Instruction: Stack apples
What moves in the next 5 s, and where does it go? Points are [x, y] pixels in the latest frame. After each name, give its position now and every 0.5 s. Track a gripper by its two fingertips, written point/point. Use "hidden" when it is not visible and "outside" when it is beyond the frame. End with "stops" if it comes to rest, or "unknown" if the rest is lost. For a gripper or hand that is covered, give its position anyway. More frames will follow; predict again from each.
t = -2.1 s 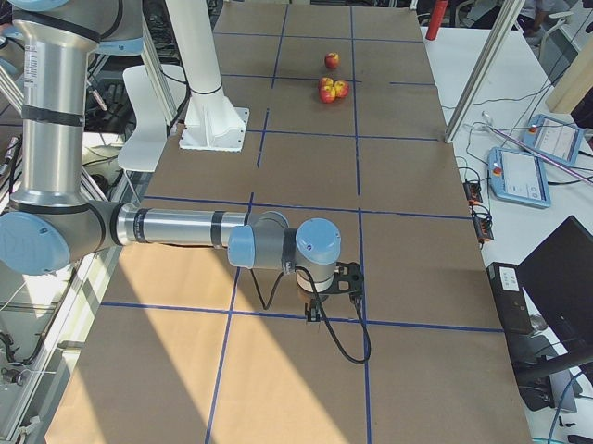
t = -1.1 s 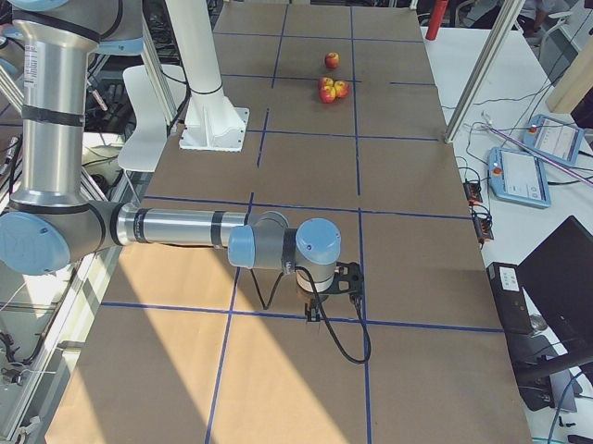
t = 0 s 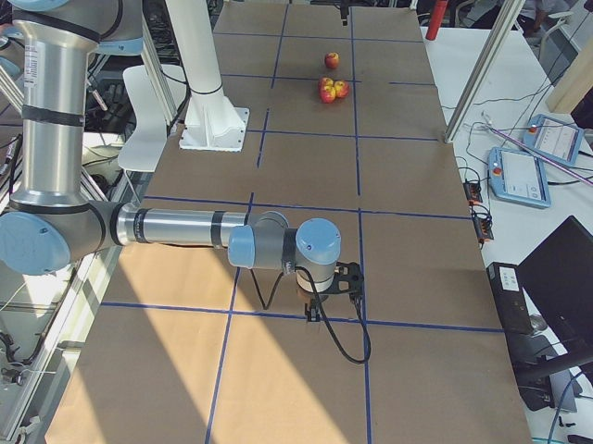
red-yellow apple: [332, 60] [332, 60] [332, 60] [332, 60] [332, 60] [332, 60] [333, 53] [335, 39] [336, 40] [336, 53] [335, 62]
robot's left gripper: [343, 26]/[341, 35] [336, 49]/[334, 57] [332, 59]/[331, 67] [330, 62]/[329, 70] [329, 65]/[328, 73] [328, 67]/[327, 75] [328, 68]/[327, 74] [329, 55]/[328, 62] [336, 36]/[335, 44] [335, 57]/[335, 64] [327, 78]/[328, 85]

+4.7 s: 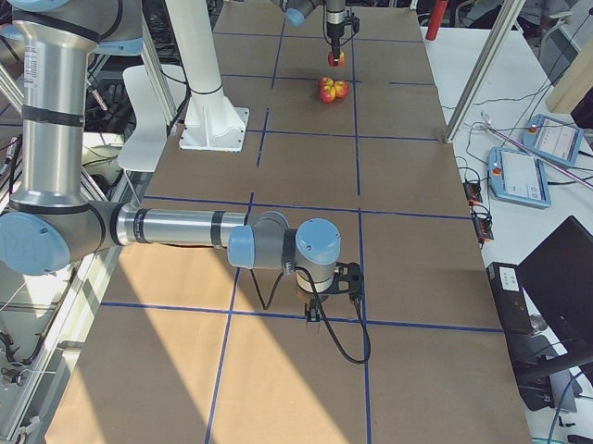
red-yellow apple: [336, 58] [334, 64] [332, 70] [330, 77] stops
robot's left gripper: [332, 67]/[333, 74] [326, 80]/[327, 87] [325, 83]/[327, 91] [325, 84]/[326, 92] [325, 84]/[326, 92] [325, 83]/[326, 91] [326, 79]/[328, 89] [336, 65]/[338, 74] [352, 36]/[350, 46] [344, 4]/[341, 13] outside/[328, 7]

